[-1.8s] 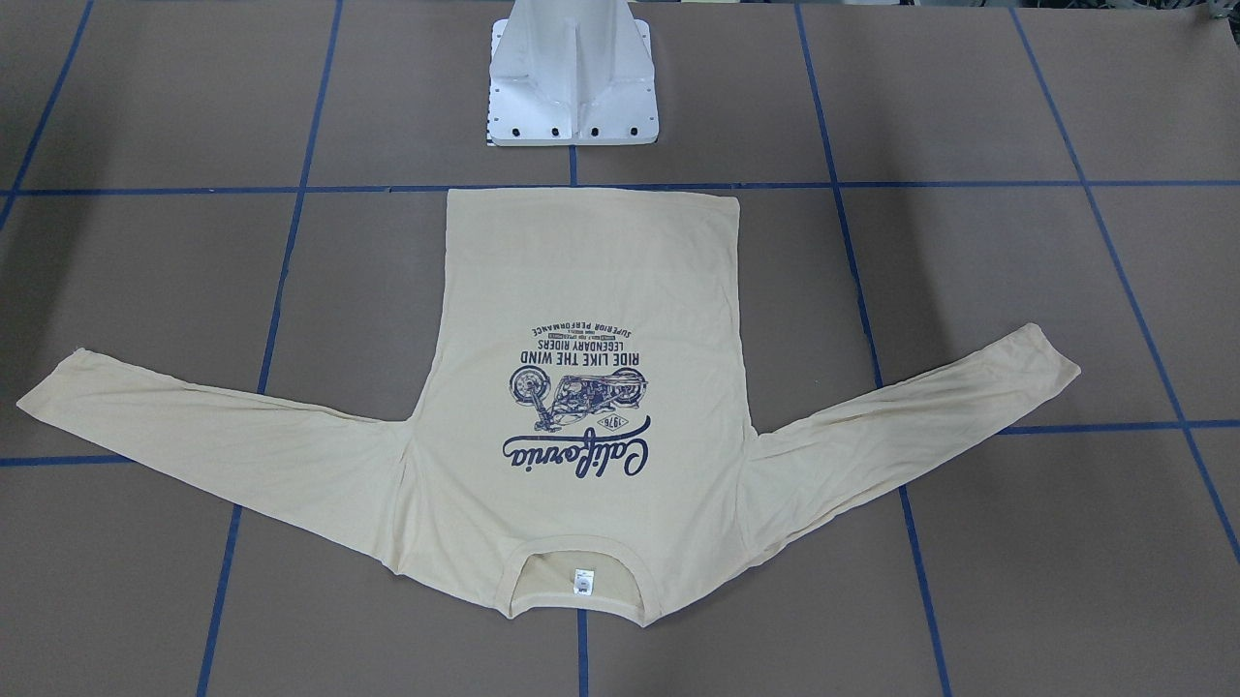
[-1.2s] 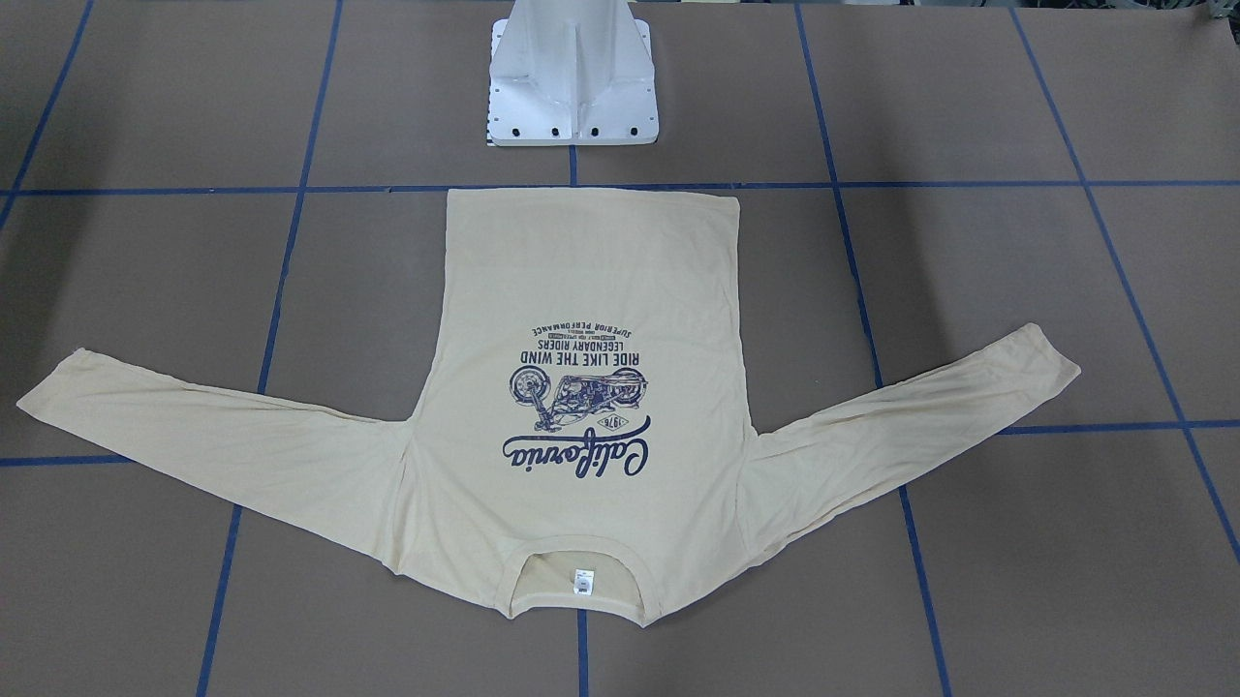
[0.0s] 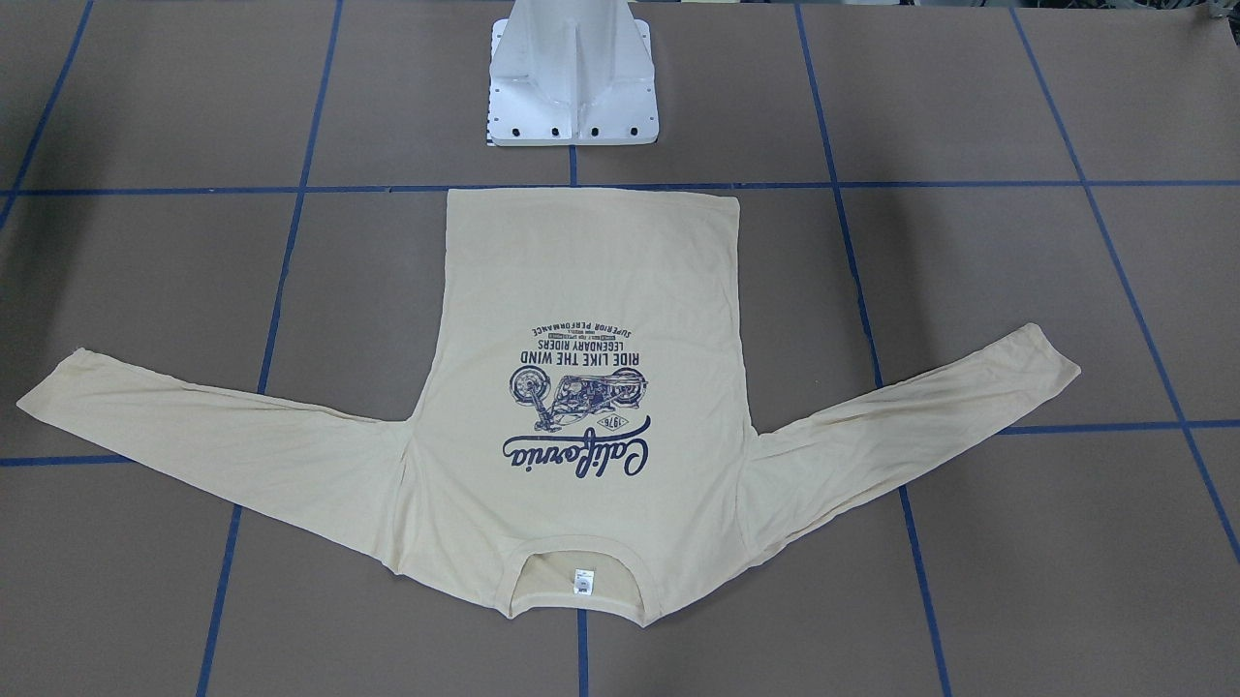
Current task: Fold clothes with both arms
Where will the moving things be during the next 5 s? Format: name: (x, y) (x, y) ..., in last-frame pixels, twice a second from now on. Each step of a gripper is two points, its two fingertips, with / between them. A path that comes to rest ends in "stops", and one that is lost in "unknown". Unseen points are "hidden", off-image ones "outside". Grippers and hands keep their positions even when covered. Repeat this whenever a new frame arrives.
cream long-sleeve printed shirt: (575, 414) (575, 414) (575, 414) (575, 414) (575, 414) (575, 414) (575, 414) (581, 414) (589, 414) (598, 414) (613, 413)
robot's right gripper: outside outside (26, 361)/outside (54, 376)/outside (69, 400)/(9, 413) (68, 401)/(15, 412) (63, 399)/(20, 408) (50, 404)/(46, 404) (83, 413)/(82, 413) (250, 443)/(250, 443) (474, 443)/(473, 443)

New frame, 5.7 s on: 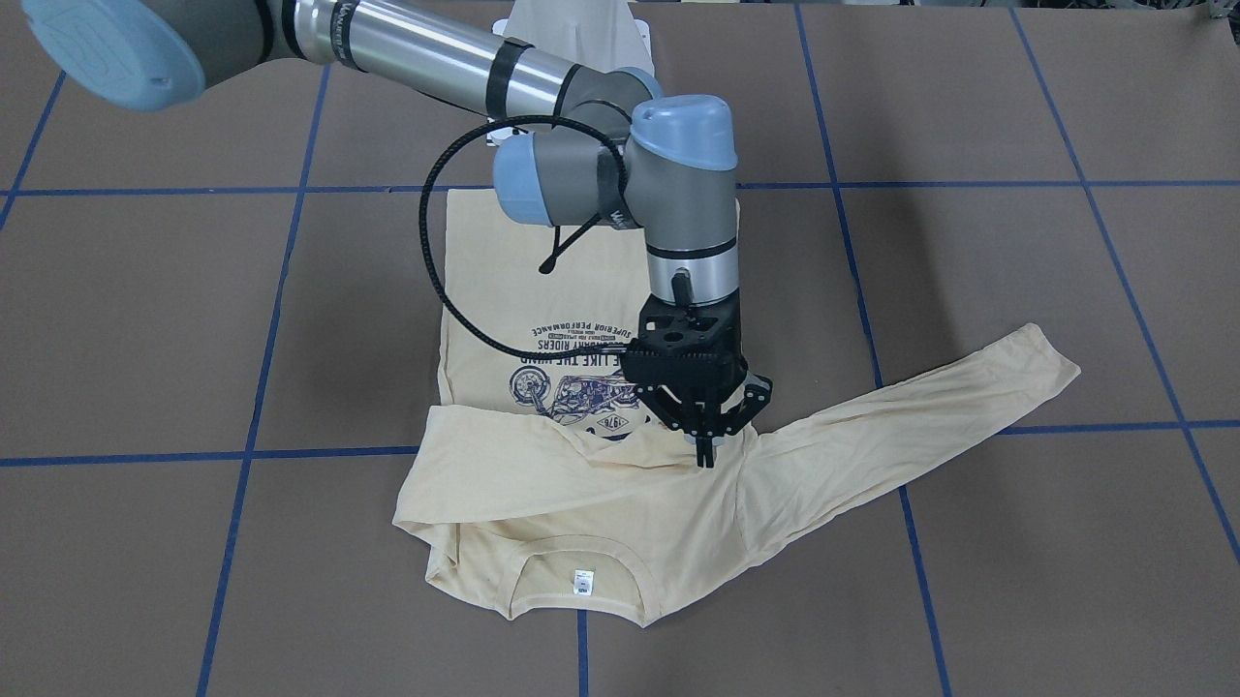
robot's left gripper: outside outside outside outside outside outside/(1183, 326) (1194, 369)/(1123, 361) (1127, 392)/(1083, 386) (1103, 388)/(1061, 381) (1098, 379)/(1060, 372) (1084, 374)/(1052, 368)
robot's right gripper: (704, 464)/(704, 464) (745, 446)/(743, 445) (773, 441)/(721, 435) (750, 434)/(664, 422) (524, 413)/(429, 412) (247, 351)/(141, 366) (85, 297)/outside (58, 289)/outside stops

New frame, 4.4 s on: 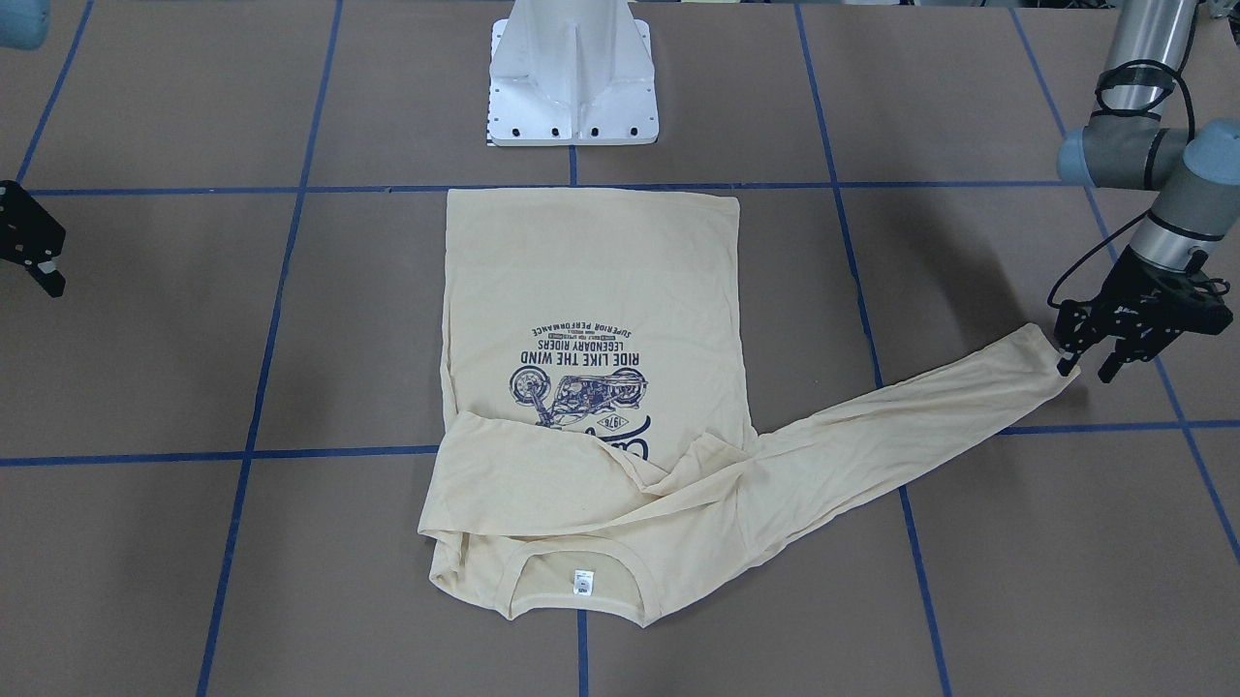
cream long-sleeve printed shirt: (635, 410) (635, 410) (635, 410) (634, 410) (634, 410) (629, 411) (622, 412) (614, 411) (605, 409) stops
robot's left gripper: (1101, 381)/(1060, 374) (1088, 375)/(1054, 368) (1080, 374)/(1051, 368) (1070, 372)/(1059, 370) (1048, 358)/(1047, 358) (1010, 361)/(1010, 361) (899, 381)/(899, 381) (719, 402)/(719, 402) (588, 449)/(588, 448) (505, 455)/(504, 455) (452, 453)/(452, 453)

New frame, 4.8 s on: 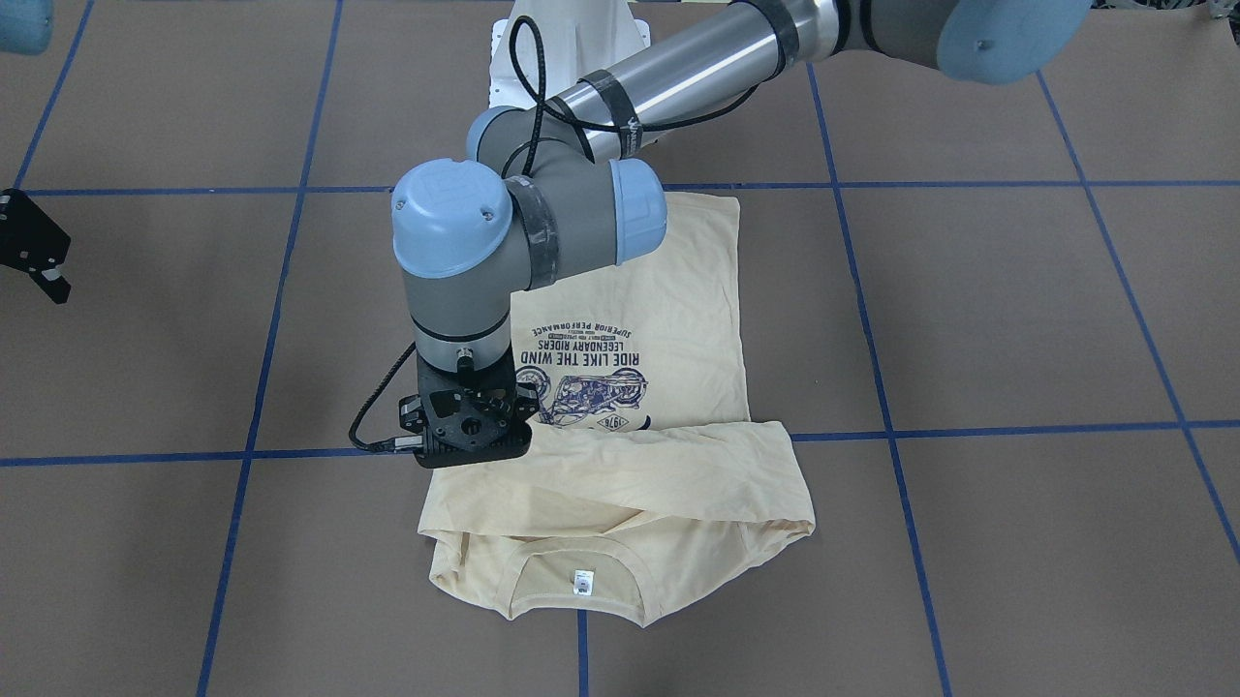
robot's left gripper: (476, 452)/(475, 452) (453, 447)/(421, 452) (488, 426)/(404, 427) (632, 365)/(555, 348) (752, 301)/(680, 280) (817, 275)/(751, 255) (779, 235)/(724, 220) (746, 214)/(711, 205) (745, 210)/(713, 203) (732, 207)/(720, 204) (727, 203)/(725, 202)
robot's right gripper: (63, 298)/outside (65, 297)/outside (103, 300)/(1, 315) (229, 279)/(141, 289) (370, 226)/(294, 231) (420, 198)/(351, 200) (430, 189)/(363, 192) (432, 189)/(365, 191) (434, 187)/(367, 190) (435, 187)/(368, 190) (442, 186)/(377, 187)

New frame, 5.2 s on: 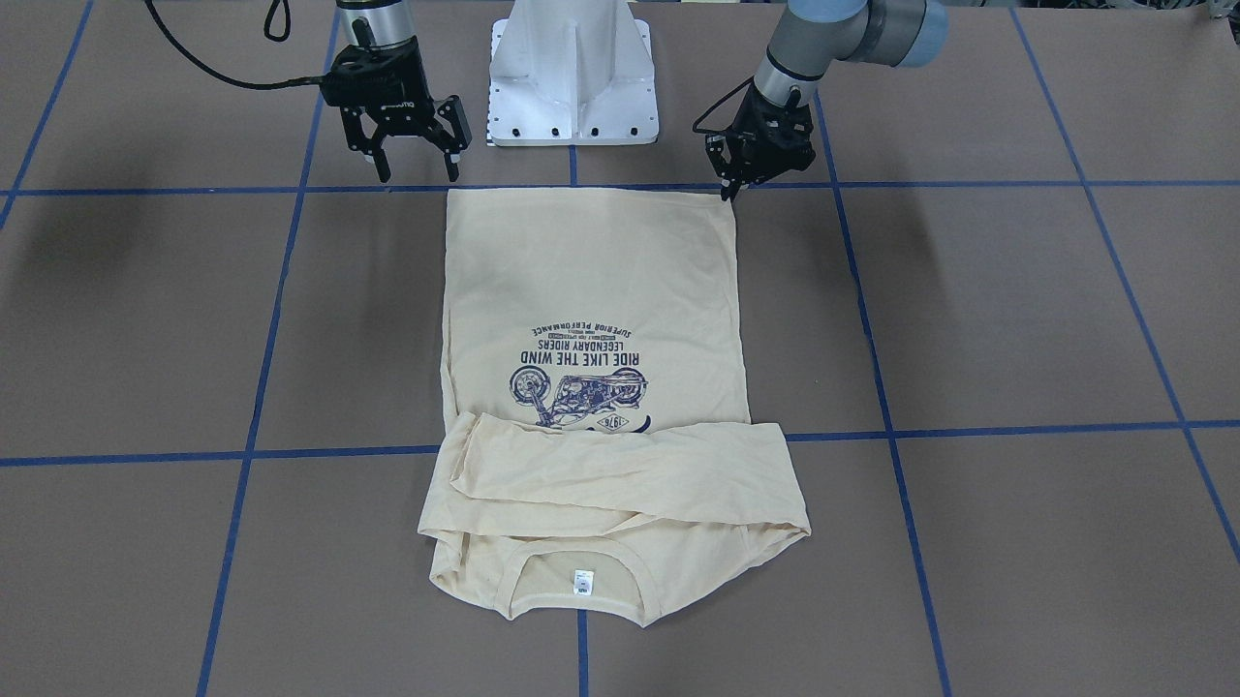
cream long-sleeve printed shirt: (599, 409) (599, 409) (599, 409) (599, 409) (599, 409) (598, 407) (594, 379) (588, 327) (582, 274) (582, 271) (587, 311)
robot's left gripper: (726, 200)/(724, 200) (723, 195)/(722, 195) (723, 194)/(722, 194) (723, 193)/(721, 193) (722, 193)/(721, 193) (721, 191)/(719, 191) (717, 153)/(716, 152) (711, 71)/(710, 71) (702, 32)/(701, 31) (704, 102)/(703, 102) (718, 203)/(716, 203)
robot's right gripper: (452, 183)/(389, 183) (458, 188)/(402, 187) (466, 193)/(431, 192) (470, 200)/(439, 200) (468, 201)/(443, 201) (455, 203)/(455, 203) (451, 193)/(451, 193) (418, 98)/(418, 98) (405, 26)/(405, 26) (420, 115)/(419, 115) (396, 234)/(395, 234)

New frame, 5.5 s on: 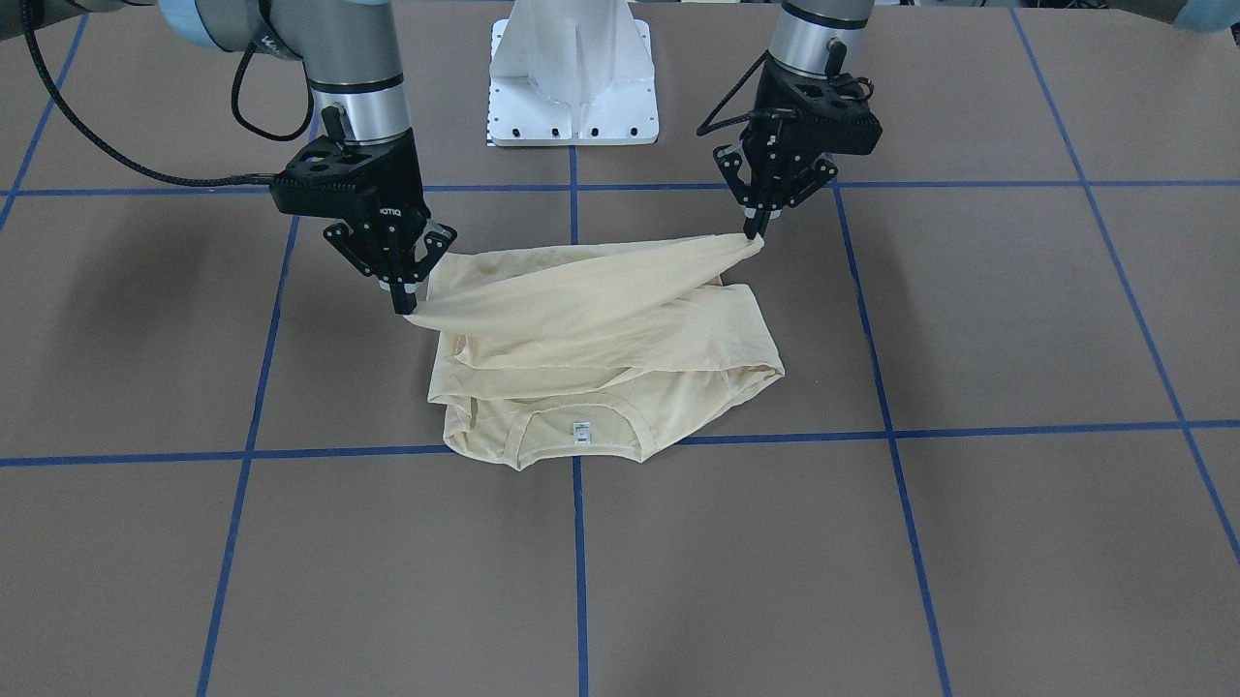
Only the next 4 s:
robot's left gripper: (753, 240)/(751, 240) (760, 310)/(758, 310) (764, 366)/(763, 366) (764, 373)/(749, 373) (798, 352)/(729, 343) (776, 303)/(713, 290) (732, 265)/(680, 257) (718, 262)/(685, 258) (706, 263)/(698, 262)
robot's right gripper: (408, 313)/(407, 313) (436, 362)/(436, 362) (448, 419)/(448, 419) (447, 430)/(438, 429) (446, 415)/(381, 412) (427, 389)/(347, 388) stops

